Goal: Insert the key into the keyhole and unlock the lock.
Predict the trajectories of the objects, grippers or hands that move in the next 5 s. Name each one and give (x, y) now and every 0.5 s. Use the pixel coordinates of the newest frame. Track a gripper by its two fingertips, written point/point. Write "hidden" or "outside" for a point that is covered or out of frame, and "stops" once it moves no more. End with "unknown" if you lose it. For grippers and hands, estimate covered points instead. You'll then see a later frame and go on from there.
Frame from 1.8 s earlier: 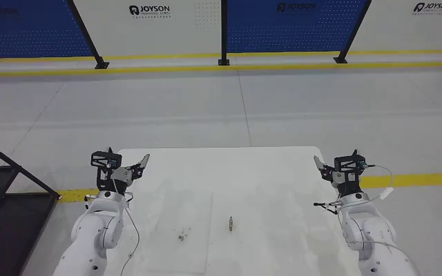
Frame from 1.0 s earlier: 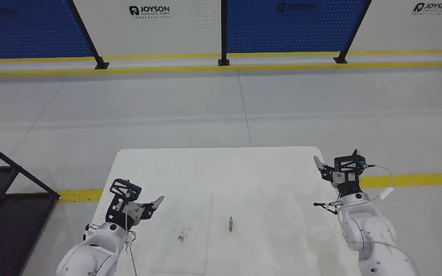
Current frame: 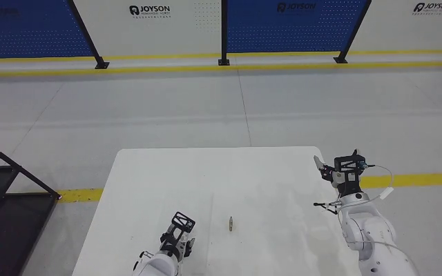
robot's left gripper: (169, 226)/(196, 243) (180, 231)/(186, 235) (175, 231)/(190, 240) (177, 233)/(186, 240) (181, 237)/(181, 237) (180, 235)/(180, 235) (189, 212)/(189, 212) (182, 205)/(182, 205) stops
robot's right gripper: (310, 158)/(354, 152) (310, 158)/(354, 152) (310, 158)/(354, 152) (310, 158)/(354, 152) (310, 158)/(354, 152) (310, 158)/(354, 152) (310, 158)/(354, 152) (276, 179)/(316, 166) (223, 233)/(256, 209) (219, 238)/(252, 218) (221, 231)/(237, 220)

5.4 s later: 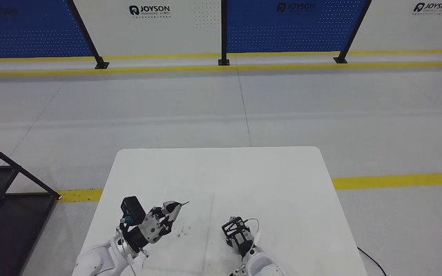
small silver key: (184, 204) (184, 204) (190, 202) (196, 204) (205, 204) (213, 203) (215, 204) (216, 205) (218, 205) stops
brass padlock: (231, 224) (230, 215) (235, 202) (235, 199) (231, 197) (230, 197) stops
robot's left gripper: (182, 205)/(182, 205) (182, 205)/(182, 205) (188, 201)/(188, 201) (190, 203)/(190, 203) (204, 204)/(204, 205) (209, 203)/(209, 204) (210, 204)/(210, 204) (212, 204)/(212, 205) (215, 204)/(215, 204) (211, 198)/(213, 213) (216, 201)/(217, 209)
robot's right gripper: (223, 226)/(233, 220) (226, 213)/(227, 213) (238, 196)/(238, 195) (234, 199)/(234, 198) (226, 196)/(226, 195) (227, 196)/(227, 195) (229, 197)/(229, 196) (227, 199)/(227, 198) (223, 202)/(223, 202) (229, 199)/(229, 198) (226, 200)/(226, 199)

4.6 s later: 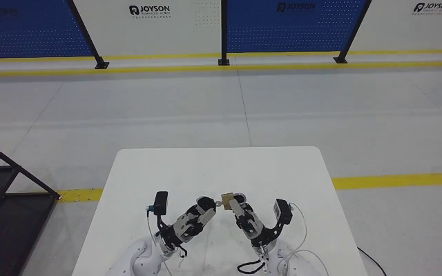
small silver key: (222, 203) (220, 204) (221, 203) (222, 203) (222, 203) (221, 204) (221, 204) (222, 205) (222, 205) (223, 206) (210, 212)
brass padlock: (232, 200) (229, 201) (230, 200) (230, 200) (229, 200) (229, 201) (229, 201) (230, 201) (230, 201) (232, 201) (217, 206)
robot's left gripper: (213, 199)/(215, 214) (216, 204)/(216, 206) (217, 202)/(217, 203) (218, 203)/(219, 203) (218, 204)/(218, 204) (218, 206)/(218, 206) (218, 205)/(219, 205) (219, 207)/(219, 207) (220, 208)/(220, 208) (208, 199)/(226, 220) (178, 198)/(199, 237)
robot's right gripper: (229, 199)/(229, 198) (226, 200)/(226, 199) (226, 199)/(226, 198) (227, 198)/(227, 197) (227, 198)/(227, 198) (225, 200)/(225, 200) (224, 201)/(224, 200) (226, 200)/(226, 199) (226, 199)/(226, 199) (228, 199)/(228, 199) (217, 203)/(218, 202)

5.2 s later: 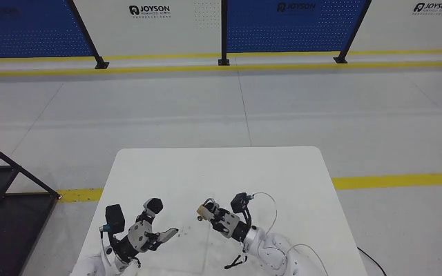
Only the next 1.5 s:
small silver key: (202, 216) (188, 237) hidden (190, 237)
brass padlock: (207, 210) (189, 228) stops
robot's left gripper: (159, 199)/(177, 234) (142, 200)/(160, 230) stops
robot's right gripper: (201, 210)/(201, 209) (184, 230)/(185, 230) (175, 240)/(199, 221) (190, 238)/(219, 209)

